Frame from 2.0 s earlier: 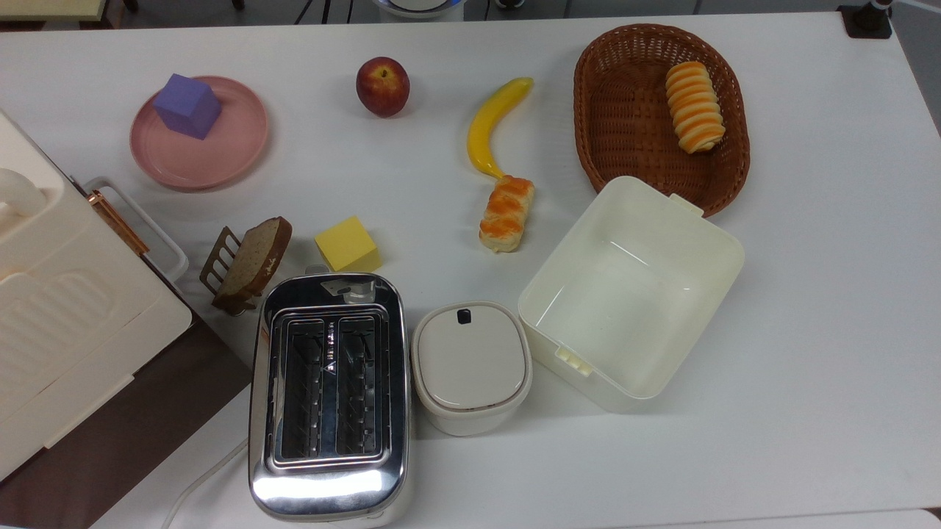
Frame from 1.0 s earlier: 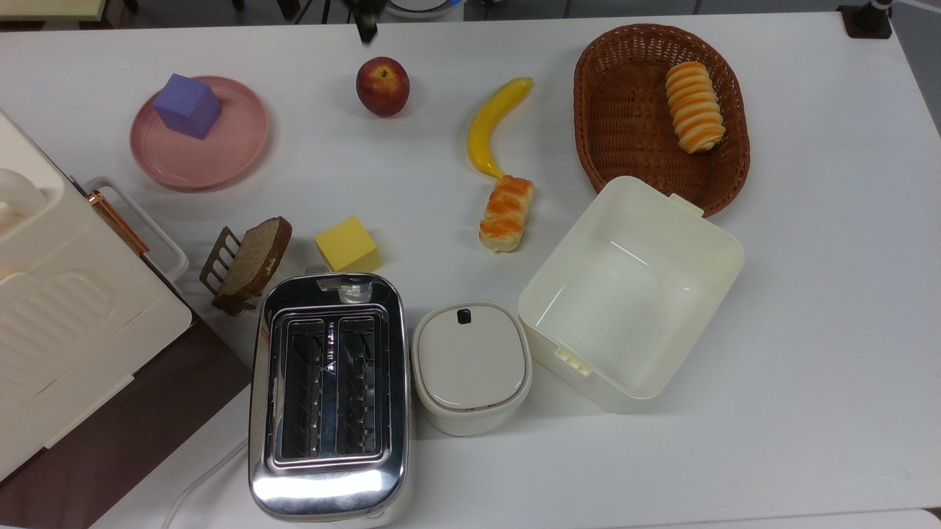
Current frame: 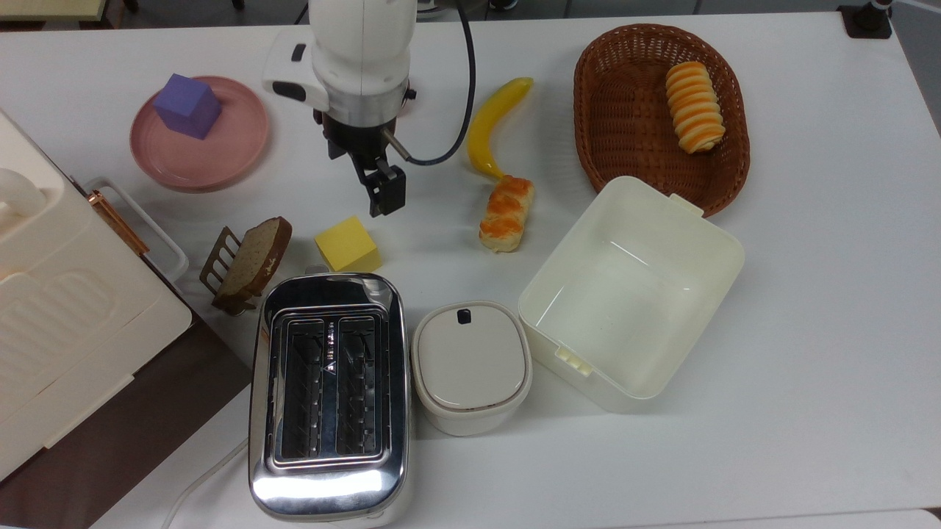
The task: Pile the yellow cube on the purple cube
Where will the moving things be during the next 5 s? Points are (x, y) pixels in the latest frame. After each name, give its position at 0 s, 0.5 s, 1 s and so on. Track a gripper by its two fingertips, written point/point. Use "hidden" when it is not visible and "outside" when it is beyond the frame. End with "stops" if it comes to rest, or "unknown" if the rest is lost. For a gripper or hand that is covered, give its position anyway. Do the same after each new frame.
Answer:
yellow cube: (348, 248) (348, 248) (348, 248) (348, 248) (348, 248) (348, 248) (343, 247) (334, 237) (306, 185) (254, 113) (195, 70)
black robot gripper: (332, 159)/(375, 215) (313, 177)/(354, 234) (310, 185)/(353, 242) (312, 202)/(356, 256) (315, 213)/(359, 266) (318, 217)/(361, 270) (320, 223)/(355, 267) (315, 216)/(345, 252) (286, 163)/(320, 197) (231, 93)/(270, 124) (167, 51)/(208, 79)

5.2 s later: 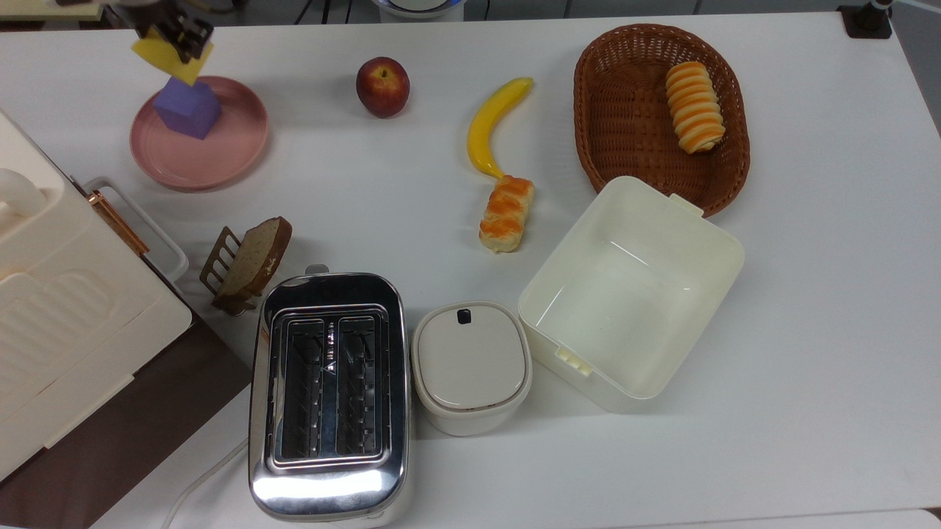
yellow cube: (172, 54) (191, 53) (174, 46) (164, 49) (159, 56) (160, 66) (158, 74) (160, 76) (165, 77) (174, 81) (180, 84)
black robot gripper: (143, 35)/(185, 62) (160, 32)/(201, 59) (144, 23)/(183, 52) (134, 27)/(172, 56) (130, 34)/(169, 62) (131, 46)/(170, 73) (128, 55)/(167, 81) (131, 57)/(169, 83) (136, 58)/(174, 84) (145, 62)/(184, 88) (151, 67)/(189, 92)

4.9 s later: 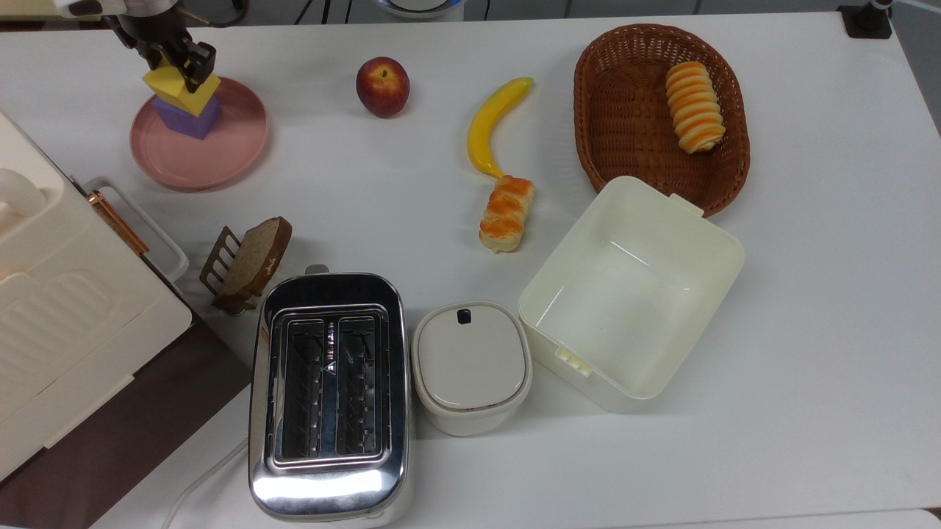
yellow cube: (182, 85) (173, 82) stops
black robot gripper: (153, 68)/(191, 93) (145, 64)/(184, 89) (140, 63)/(178, 88) (140, 63)/(178, 88) (138, 65)/(176, 90) (134, 69)/(172, 96) (135, 73)/(174, 100) (140, 73)/(182, 100) (132, 68)/(192, 101) (123, 43)/(188, 76) (141, 0)/(215, 24)

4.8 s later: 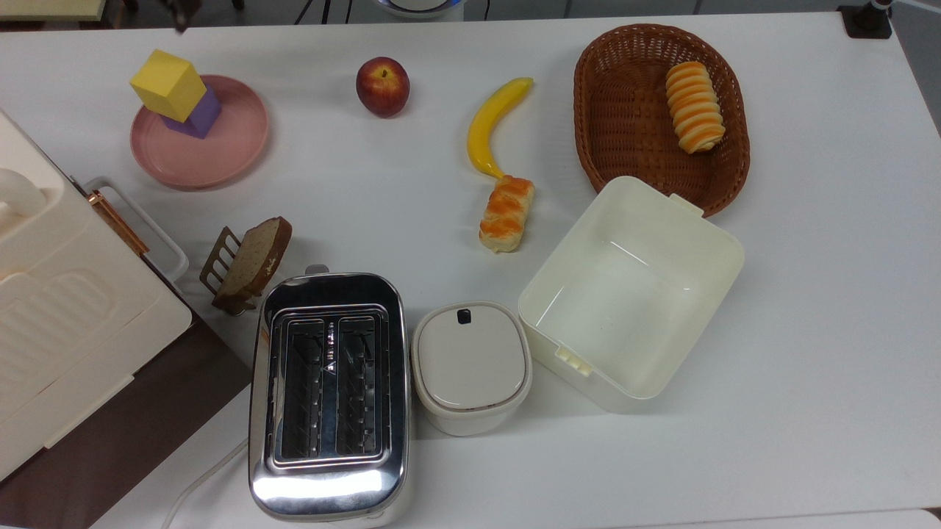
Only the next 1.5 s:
black robot gripper: (112, 0)/(181, 32) (186, 0)/(267, 11) (247, 15)/(332, 31) (273, 16)/(360, 26)

